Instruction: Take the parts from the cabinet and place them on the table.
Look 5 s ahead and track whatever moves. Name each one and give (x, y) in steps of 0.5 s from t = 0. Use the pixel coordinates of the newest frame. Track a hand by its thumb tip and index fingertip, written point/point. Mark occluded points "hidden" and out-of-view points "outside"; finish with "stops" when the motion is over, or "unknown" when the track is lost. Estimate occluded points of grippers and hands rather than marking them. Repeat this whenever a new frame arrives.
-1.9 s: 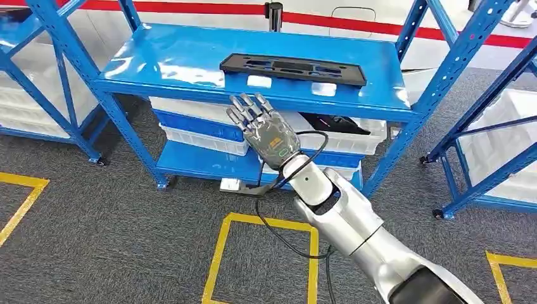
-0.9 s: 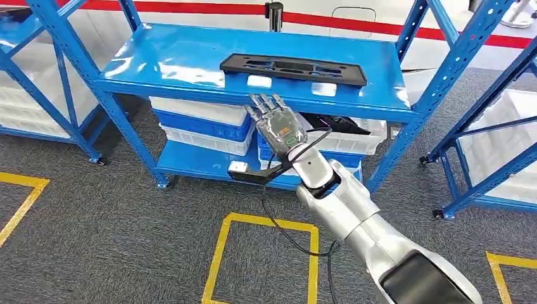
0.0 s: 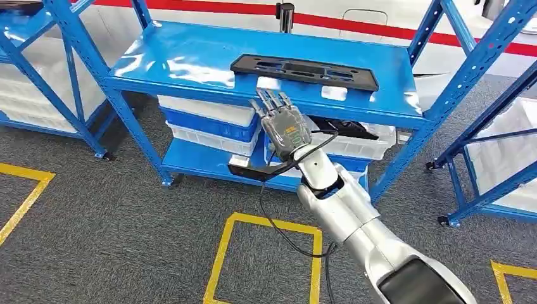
black license plate holder: (305, 72) (292, 76) (299, 87) (305, 97) (327, 111) (321, 123) (337, 129) (336, 129) (335, 130) (336, 133) (331, 142)
robot hand: (263, 132)/(252, 101) (259, 133)/(247, 102) (275, 126)/(264, 93) (290, 119)/(282, 85) (303, 120)/(297, 90) (308, 123)/(303, 95) (313, 129)/(309, 102) (319, 133)/(316, 107) (324, 134)/(322, 109) (323, 138)/(320, 124) (319, 148)/(316, 133)

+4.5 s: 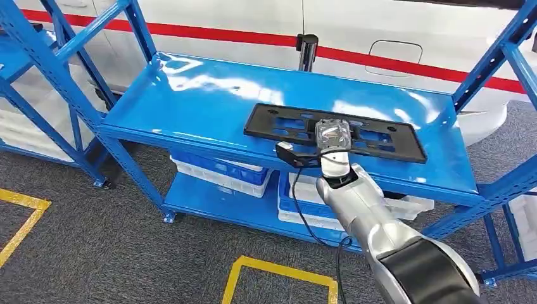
black license plate holder: (336, 133) (331, 142) (334, 115) (347, 88) (358, 67) (362, 66) (358, 67) (355, 71) (346, 70) (339, 68) (340, 71)
robot hand: (323, 138)/(320, 124) (319, 148)/(316, 133) (322, 129)/(325, 115) (327, 115)/(340, 105) (330, 107)/(353, 99) (328, 117)/(354, 107) (325, 119)/(352, 109) (322, 123)/(348, 112) (318, 121)/(343, 110) (314, 119)/(339, 108) (313, 123)/(338, 113)

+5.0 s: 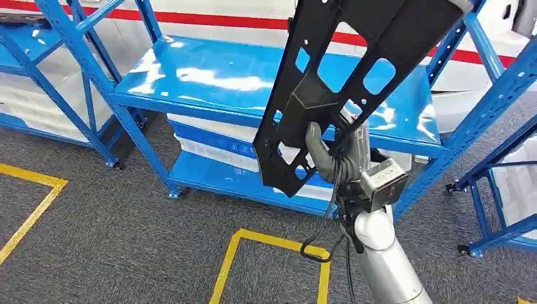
black license plate holder: (340, 71) (339, 75) (334, 79) (327, 84) (324, 86) (329, 89) (328, 104) (329, 110) (338, 104) (352, 101) (360, 104)
robot hand: (313, 123)/(338, 113) (312, 127)/(337, 116) (309, 132)/(334, 119) (306, 136)/(331, 123) (304, 137)/(329, 124) (305, 143)/(331, 130) (307, 157)/(332, 143) (310, 164)/(335, 149) (315, 156)/(341, 143) (324, 154)/(352, 143) (329, 157)/(357, 147)

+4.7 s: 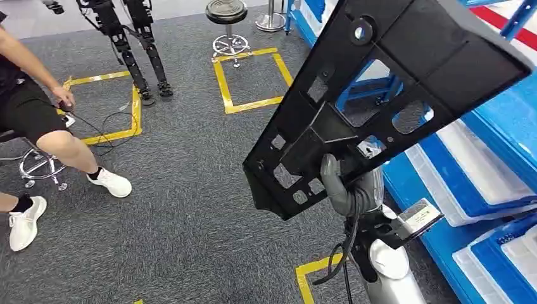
black license plate holder: (359, 102) (360, 105) (360, 109) (357, 111) (354, 110) (352, 109) (350, 109) (348, 111) (346, 112) (346, 110) (349, 107)
robot hand: (329, 155)/(357, 145) (329, 158)/(357, 148) (329, 163)/(357, 153) (327, 167)/(355, 155) (325, 165)/(353, 154) (324, 163)/(351, 152) stops

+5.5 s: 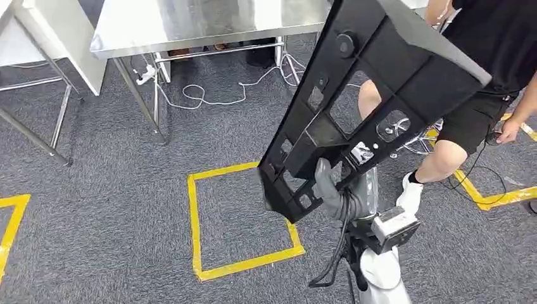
black license plate holder: (352, 105) (355, 102) (364, 100) (363, 102) (358, 102) (357, 106) (353, 107) (355, 107) (349, 103) stops
robot's right hand: (330, 165) (335, 161) (340, 159) (341, 162) (338, 164) (335, 165) (335, 166) (336, 166) (334, 164) stops

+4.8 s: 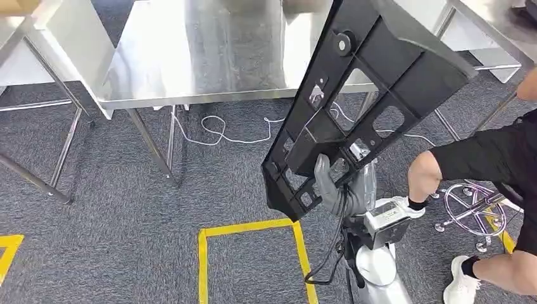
black license plate holder: (348, 101) (347, 99) (347, 99) (345, 100) (346, 100) (341, 104) (336, 103) (294, 98) (237, 101) (211, 142) (227, 156)
robot hand: (322, 155)/(348, 145) (321, 153)/(347, 143) (321, 152)/(347, 142) (320, 154)/(346, 143) (322, 154)/(347, 143) (318, 157)/(343, 146) (315, 156)/(339, 145) (294, 143)/(311, 130) (246, 125)/(242, 108) (216, 153)/(204, 140) (227, 165)/(215, 155)

